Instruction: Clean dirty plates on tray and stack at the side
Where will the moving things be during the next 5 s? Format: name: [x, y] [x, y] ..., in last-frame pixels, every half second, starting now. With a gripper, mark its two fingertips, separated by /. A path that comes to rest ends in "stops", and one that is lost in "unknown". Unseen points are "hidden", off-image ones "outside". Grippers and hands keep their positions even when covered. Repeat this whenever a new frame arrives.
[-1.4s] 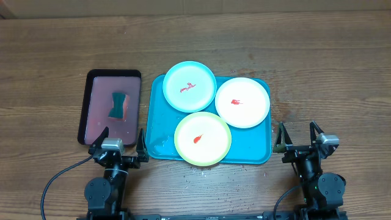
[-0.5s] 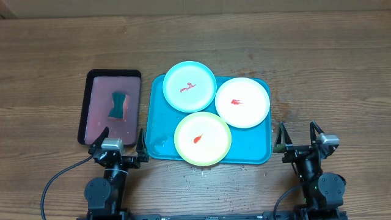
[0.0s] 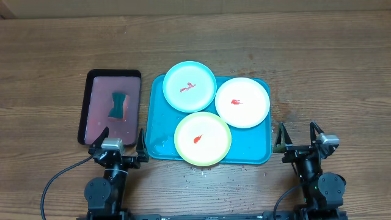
robot's left gripper: [109, 128]/[142, 130] [109, 128]/[141, 129] [111, 135]/[142, 134] [107, 124]/[139, 122] [106, 127]/[139, 124] [98, 111]/[129, 105] [106, 105]/[128, 102] [114, 106]/[125, 105] [115, 104]/[123, 103] [120, 108]/[120, 108] [118, 102]/[119, 102]
robot's right gripper: [281, 123]/[310, 123] [283, 122]/[313, 123] [282, 122]/[310, 124] [278, 110]/[307, 114] [260, 96]/[287, 100] [229, 107]/[255, 114] [213, 115]/[239, 124] stops

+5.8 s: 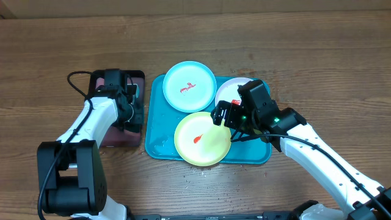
green and pink sponge: [127, 117] [123, 115] [112, 105] [110, 88] [112, 90] [121, 104] [158, 112] [198, 127] [207, 136] [201, 136] [202, 129]
robot's left gripper: [136, 119]/[136, 119] [131, 119]/[131, 119] [112, 102]/[112, 102] [110, 86]/[110, 86] [111, 86]/[111, 86] [121, 106]/[121, 106] [154, 107]/[154, 107] [203, 123]/[203, 123] [206, 134]/[206, 134] [198, 131]/[198, 131] [200, 122]/[200, 122]
robot's right gripper: [213, 114]/[238, 123] [213, 114]/[239, 122] [216, 113]/[242, 121] [216, 112]/[242, 121] [219, 119]/[245, 126] [231, 137]/[243, 138] [230, 139]/[237, 140] [230, 143]/[230, 143] stops

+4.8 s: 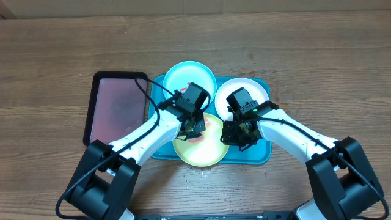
green and pink sponge: [197, 130] [204, 130] [203, 135] [202, 130] [183, 116] [145, 106] [116, 104] [118, 108] stops
yellow plate: [201, 139] [203, 141] [203, 142] [204, 142] [204, 143] [206, 133] [211, 110] [200, 97] [198, 96] stops
robot's left gripper: [192, 125]/[192, 125] [207, 127]/[207, 127] [204, 132]/[204, 132] [197, 124]/[198, 124] [186, 110]/[186, 110] [143, 99]/[143, 99] [113, 99]/[113, 99] [119, 104]/[119, 104] [110, 102]/[129, 99] [112, 99]/[130, 97] [123, 97]/[123, 97]
robot's right gripper: [229, 142]/[229, 142] [230, 143]/[231, 143] [231, 143]/[231, 143] [232, 144]/[232, 144] [232, 144]/[234, 144] [234, 132]/[234, 132] [241, 108]/[241, 108] [229, 101]/[229, 101] [223, 95]/[223, 95] stops

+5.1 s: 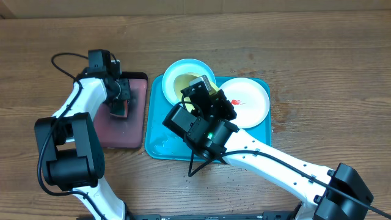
yellow plate: [197, 95] [197, 95] [200, 91] [224, 68] [279, 66] [288, 76] [297, 86] [301, 98] [301, 104] stops
robot's left gripper: [120, 94]/[124, 93] [114, 105]/[132, 102] [122, 108]/[123, 108] [111, 103]/[131, 101] [114, 104]/[133, 101] stops
robot's right gripper: [223, 94]/[223, 94] [223, 94]/[223, 94] [224, 93]/[224, 93] [255, 78]/[255, 78] [311, 86]/[311, 86] [320, 110]/[320, 110] [317, 112]/[318, 112] [315, 106]/[320, 114] [285, 93]/[297, 101] [249, 68]/[264, 69] [227, 68]/[242, 68]

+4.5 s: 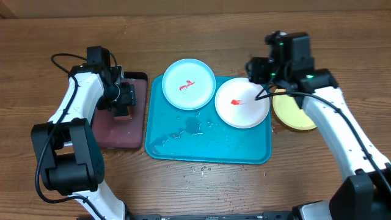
green and pink sponge: [123, 108] [123, 108] [123, 108] [123, 108] [123, 108] [123, 108] [123, 108] [122, 106] [121, 100] [124, 112] [119, 103]
light blue plate: [189, 84] [189, 84] [189, 84] [186, 90] [182, 98] [180, 104] stops
robot's left gripper: [115, 104]/[135, 101] [115, 104]/[135, 101] [115, 104]/[135, 101] [115, 104]/[135, 101] [115, 104]/[135, 101] [115, 104]/[131, 102] [123, 103]/[124, 103] [124, 107]/[124, 107] [120, 92]/[120, 92] [125, 113]/[125, 113] [118, 99]/[118, 99]
robot's right gripper: [246, 67]/[261, 67] [226, 66]/[241, 66] [211, 79]/[222, 78] [212, 86]/[213, 86] [206, 101]/[206, 101] stops

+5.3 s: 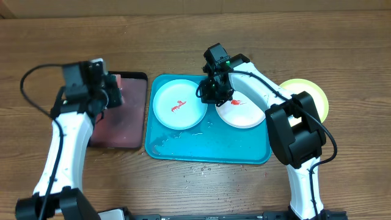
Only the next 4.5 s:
green and pink sponge: [114, 90] [114, 99] [114, 100] [112, 104] [129, 104] [163, 92] [183, 103] [185, 101] [182, 95] [178, 108]
robot's left gripper: [114, 92]/[114, 92] [113, 102]/[113, 102] [115, 101]/[115, 101] [114, 102]/[114, 102] [126, 110]/[126, 110] [167, 89]/[167, 89] [189, 99]/[189, 99] [172, 108]/[172, 108] [179, 93]/[179, 93] [177, 108]/[177, 108]

